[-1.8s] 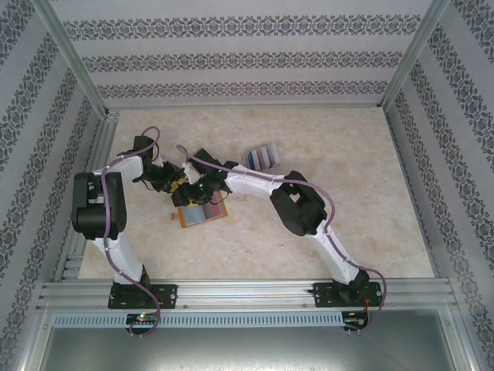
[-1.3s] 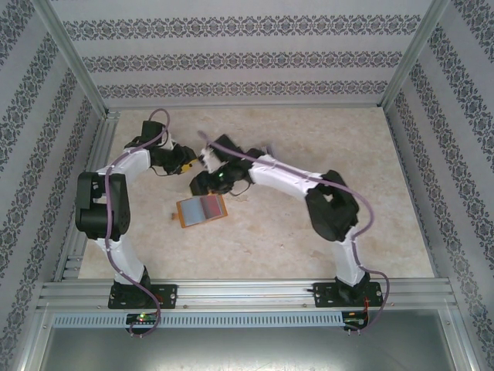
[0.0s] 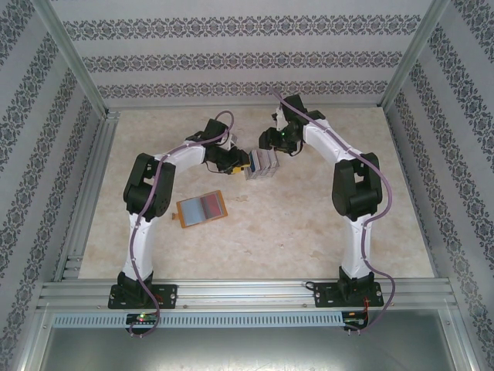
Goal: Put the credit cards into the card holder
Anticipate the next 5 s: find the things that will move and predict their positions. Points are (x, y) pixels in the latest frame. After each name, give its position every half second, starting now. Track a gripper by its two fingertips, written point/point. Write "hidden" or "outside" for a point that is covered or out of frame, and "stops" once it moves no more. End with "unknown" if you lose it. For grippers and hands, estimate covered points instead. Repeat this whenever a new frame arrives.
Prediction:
red credit card: hidden hidden hidden (271, 155) (274, 150) (278, 143) (273, 142) (240, 173) (225, 188) (216, 197) (207, 206)
robot's left gripper: (243, 169)/(249, 165) (244, 168)/(250, 164) (245, 167)/(251, 163) (245, 167)/(251, 163) (245, 167)/(251, 163) (244, 166)/(251, 162) (237, 160)/(244, 157) (199, 177)/(206, 173) (180, 203)/(186, 199) (177, 212)/(179, 211) (178, 216)/(178, 215)
robot's right gripper: (263, 147)/(275, 150) (261, 152)/(274, 154) (261, 152)/(273, 154) (266, 152)/(272, 153) (275, 150)/(275, 150) (281, 139)/(281, 139) (280, 138)/(280, 138) (246, 170)/(247, 170) (215, 196)/(216, 196) (212, 202)/(213, 202) (211, 203)/(211, 203)

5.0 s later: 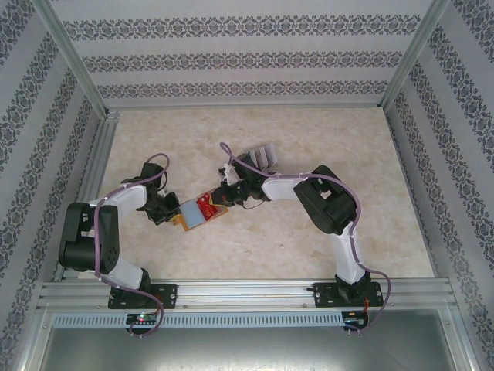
red credit card: (207, 206) (205, 207) (204, 207) (198, 209) (198, 210) (198, 210) (196, 212) (193, 214) stops
robot's right gripper: (211, 203)/(211, 203) (207, 204)/(207, 204) (207, 204)/(208, 204) (203, 207)/(204, 207) (204, 207)/(212, 206) (207, 206)/(209, 206) (204, 209)/(206, 209) (199, 212)/(201, 212) (223, 198)/(229, 198) (218, 205)/(225, 206) (223, 198)/(231, 199)

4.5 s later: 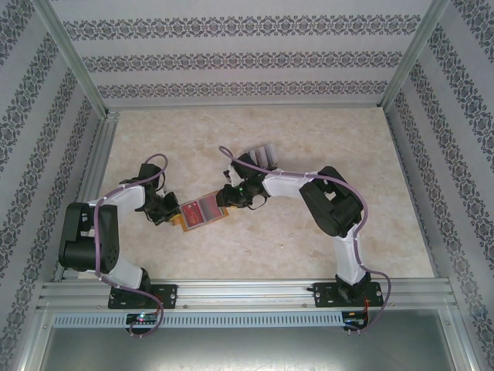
robot's left gripper: (178, 216)/(178, 216) (179, 216)/(179, 216) (179, 216)/(179, 215) (181, 216)/(184, 214) (184, 216)/(186, 214) (185, 216)/(187, 215) (186, 215)/(188, 214) (179, 213)/(185, 209) (181, 195)/(185, 192) (196, 197)/(198, 195) (197, 206)/(198, 205)
robot's right gripper: (218, 205)/(225, 206) (224, 197)/(231, 198) (224, 199)/(231, 199) (228, 199)/(235, 200) (220, 200)/(228, 201) (217, 199)/(225, 200) (199, 195)/(206, 198) (190, 204)/(197, 207) (193, 203)/(200, 206) (200, 208)/(206, 210) (198, 224)/(204, 224)

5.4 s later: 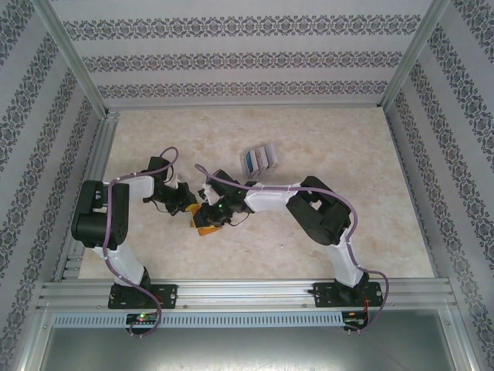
orange card holder: (206, 220) (225, 205) (234, 195) (232, 195) (229, 193) (221, 200) (218, 203) (217, 199) (216, 194) stops
robot's left gripper: (197, 206)/(197, 206) (195, 209)/(195, 209) (198, 191)/(198, 191) (225, 169)/(225, 168) (223, 188)/(224, 187) (215, 203)/(215, 203) (215, 194)/(216, 193) (205, 191)/(205, 191) (203, 202)/(203, 202) (206, 198)/(206, 198) (205, 188)/(205, 187)
robot's right gripper: (196, 226)/(202, 227) (216, 214)/(223, 212) (227, 205)/(234, 204) (243, 208)/(248, 208) (240, 201)/(244, 202) (228, 186)/(233, 186) (225, 185)/(231, 185) (217, 215)/(224, 215) (226, 211)/(232, 211) (235, 189)/(243, 189) (221, 183)/(230, 181)

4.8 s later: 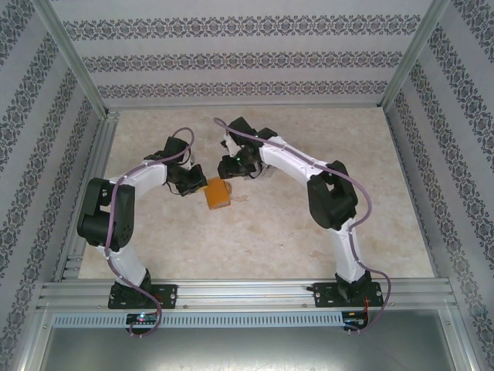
robot's left gripper: (206, 187)/(206, 186) (201, 190)/(201, 190) (196, 196)/(196, 196) (197, 196)/(197, 196) (197, 196)/(197, 196) (200, 195)/(200, 194) (208, 194)/(209, 194) (211, 193)/(212, 193) stops
robot's right gripper: (223, 177)/(232, 176) (224, 183)/(233, 180) (221, 183)/(229, 180) (225, 184)/(230, 182) (229, 183)/(230, 183) (233, 183)/(234, 183) (228, 182)/(228, 182) (227, 179)/(227, 179) (224, 183)/(224, 183) stops

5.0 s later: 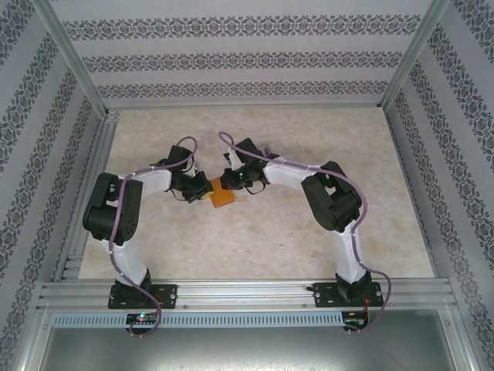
robot's left gripper: (212, 193)/(213, 192) (212, 193)/(213, 192) (212, 193)/(213, 192) (212, 193)/(213, 192) (212, 193)/(213, 192) (213, 192)/(214, 192) (213, 191)/(214, 191) (205, 183)/(210, 180) (183, 159)/(191, 156) (152, 160)/(166, 153) (124, 173)/(151, 159)
robot's right gripper: (222, 186)/(223, 186) (222, 186)/(222, 186) (222, 188)/(223, 188) (223, 189)/(223, 188) (222, 188)/(223, 188) (223, 188)/(223, 188) (221, 188)/(224, 188) (224, 179)/(231, 178) (249, 171)/(257, 167) (309, 155)/(328, 153) (330, 164)/(359, 171)

